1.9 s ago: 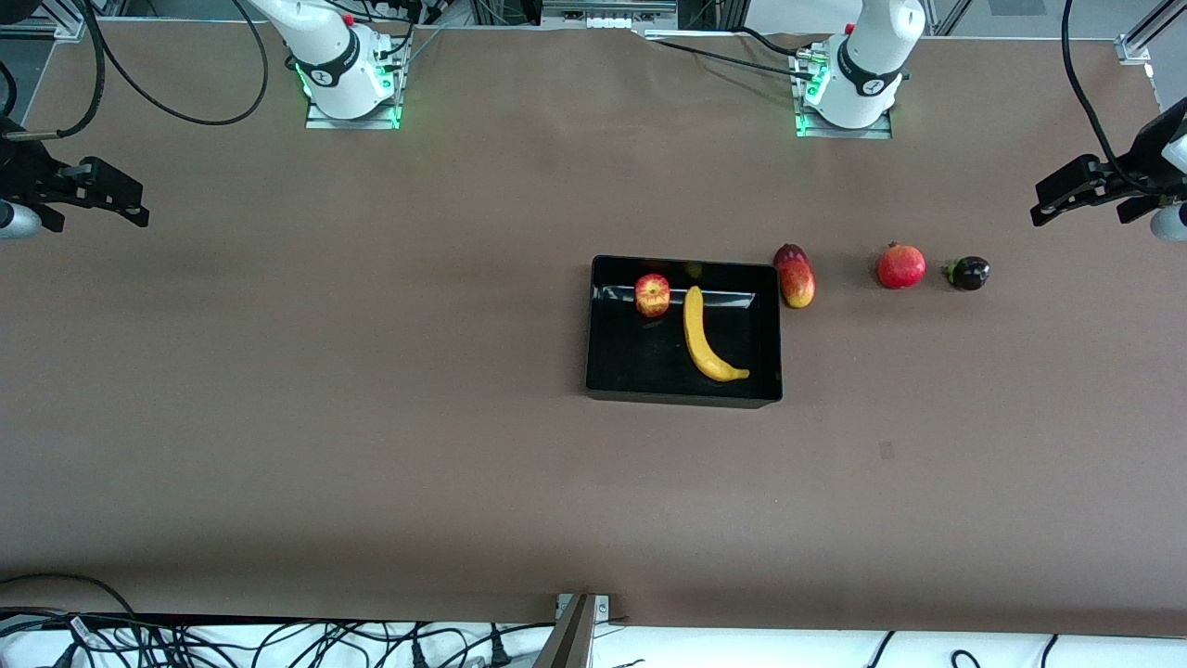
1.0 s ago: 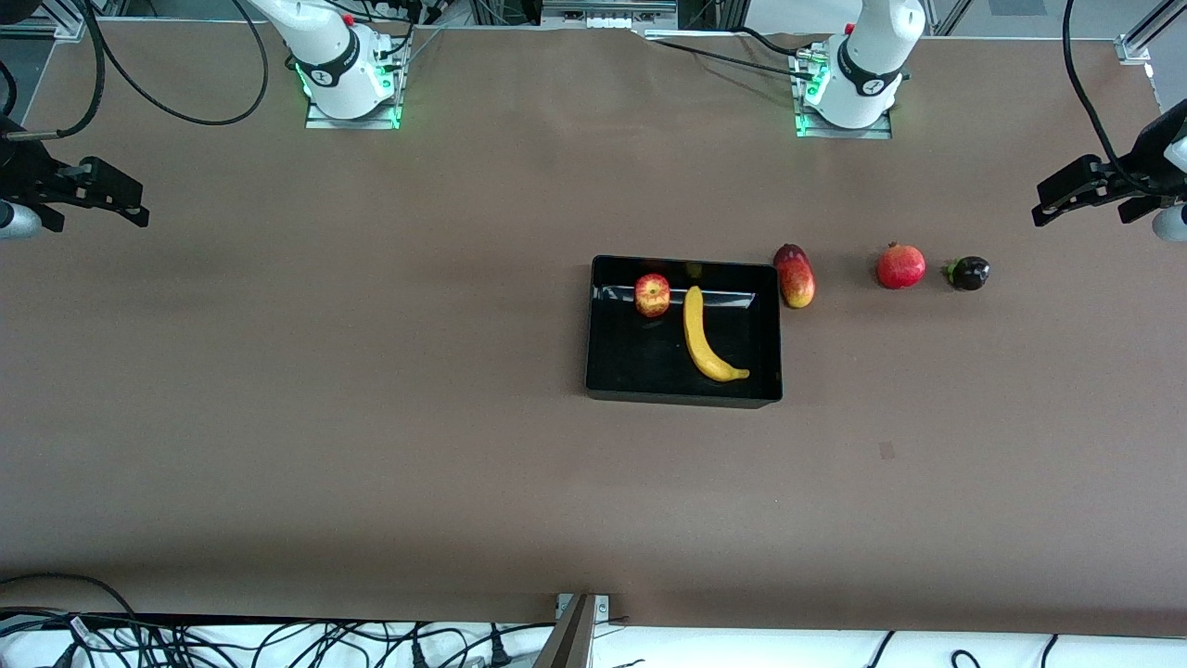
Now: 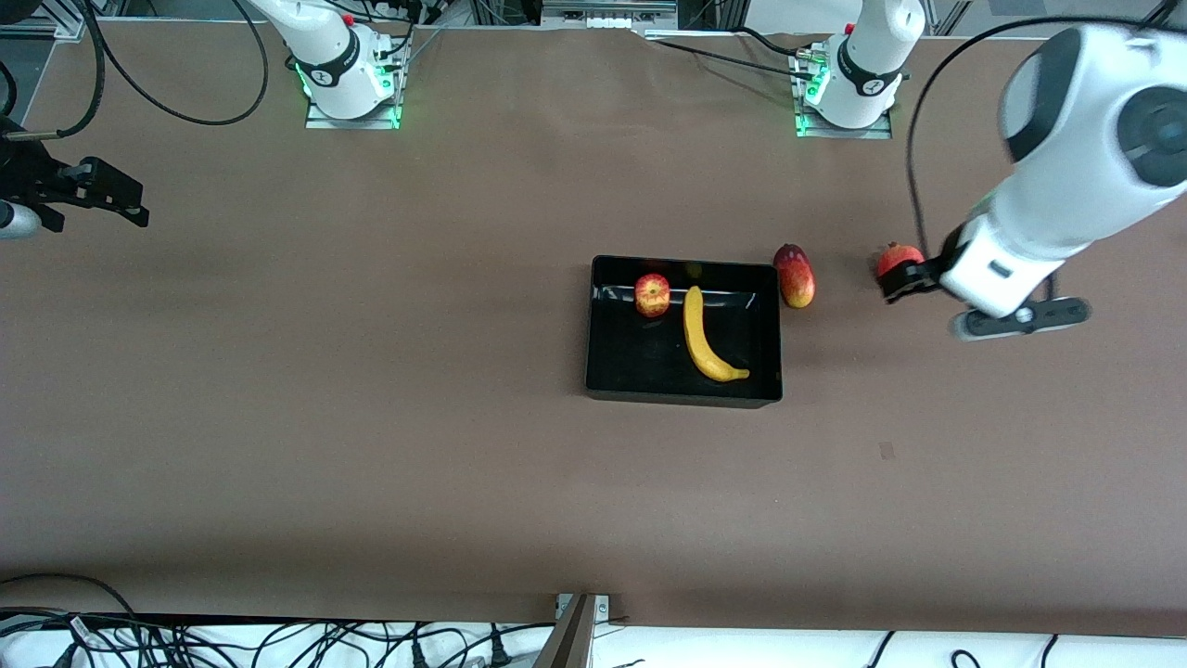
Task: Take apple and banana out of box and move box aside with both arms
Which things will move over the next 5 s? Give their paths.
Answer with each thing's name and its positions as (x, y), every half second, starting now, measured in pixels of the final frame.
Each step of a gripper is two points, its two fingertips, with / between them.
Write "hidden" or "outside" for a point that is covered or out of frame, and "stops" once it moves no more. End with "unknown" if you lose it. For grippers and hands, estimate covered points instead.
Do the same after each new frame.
red-yellow apple: (651, 295) (651, 295) (651, 295) hidden hidden hidden hidden (788, 333) (858, 376) (901, 413) (903, 417)
robot's left gripper: (888, 297)/(954, 288) (761, 333)/(817, 317) (662, 318)/(710, 300) (634, 306)/(678, 290) (633, 299)/(676, 284) (638, 298)/(669, 286) (662, 303)/(696, 290) (809, 325)/(848, 315) (890, 373)/(927, 371) (883, 413)/(919, 410) (886, 419)/(926, 417)

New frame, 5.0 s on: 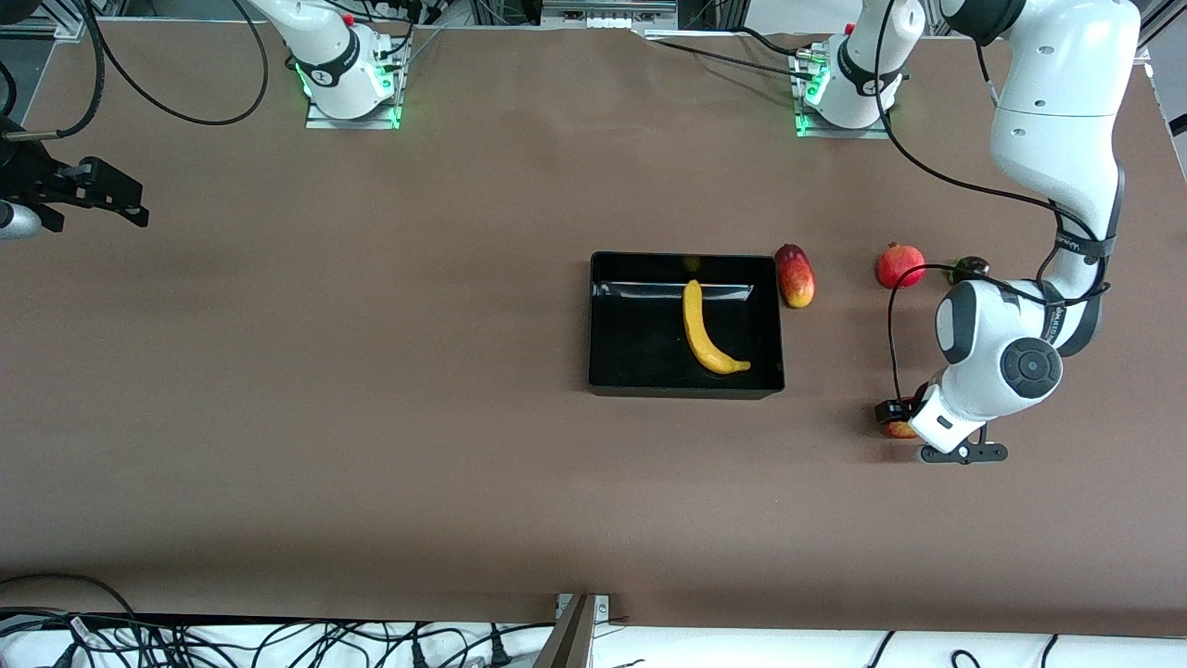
yellow banana: (709, 332) (709, 332) (709, 332) (709, 332) (708, 332) (707, 332) (708, 331) (712, 328) (734, 318) (820, 304) (964, 339)
robot's left gripper: (885, 419)/(927, 417) (903, 406)/(956, 399) (767, 383)/(815, 360) (724, 376)/(765, 344) (695, 353)/(735, 326) (687, 337)/(728, 314) (694, 338)/(730, 318) (702, 335)/(717, 327) (707, 328)/(723, 319) (805, 314)/(825, 308) (956, 342)/(976, 341)
robot's right gripper: (64, 224)/(142, 220) (64, 224)/(142, 220) (64, 224)/(142, 220) (64, 224)/(142, 220) (64, 224)/(142, 220) (64, 224)/(142, 220) (64, 224)/(142, 220) (64, 224)/(142, 220) (68, 218)/(145, 214) (102, 212)/(176, 205) (293, 263)/(358, 247)

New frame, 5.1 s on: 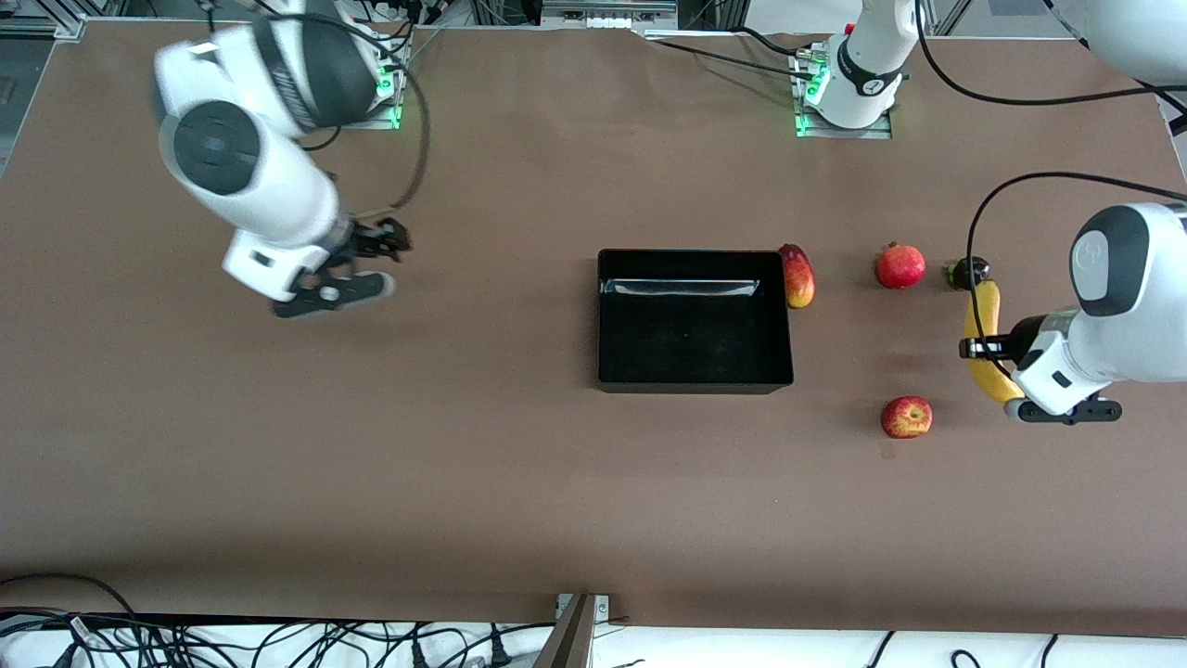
yellow banana: (990, 345) (990, 404) (976, 421) stops
black box: (695, 321) (695, 321) (695, 321) (636, 343) (576, 365) (419, 366) (343, 335) stops
robot's left gripper: (964, 352)/(984, 352) (966, 409)/(985, 409) (953, 427)/(971, 427) (959, 418)/(991, 419) (979, 357)/(1041, 360) (1015, 277)/(1090, 278) (1036, 248)/(1118, 249) (1034, 245)/(1116, 248) (1027, 241)/(1109, 240) (1019, 245)/(1100, 242) (1019, 247)/(1098, 244)
robot's right gripper: (331, 273)/(395, 258) (500, 302)/(556, 295) (585, 308)/(612, 305) (590, 309)/(593, 309) (479, 336)/(482, 336) (317, 335)/(319, 335) (245, 313)/(248, 314) (250, 308)/(253, 308) (227, 308)/(252, 309) (112, 272)/(176, 272) (31, 259)/(115, 260)

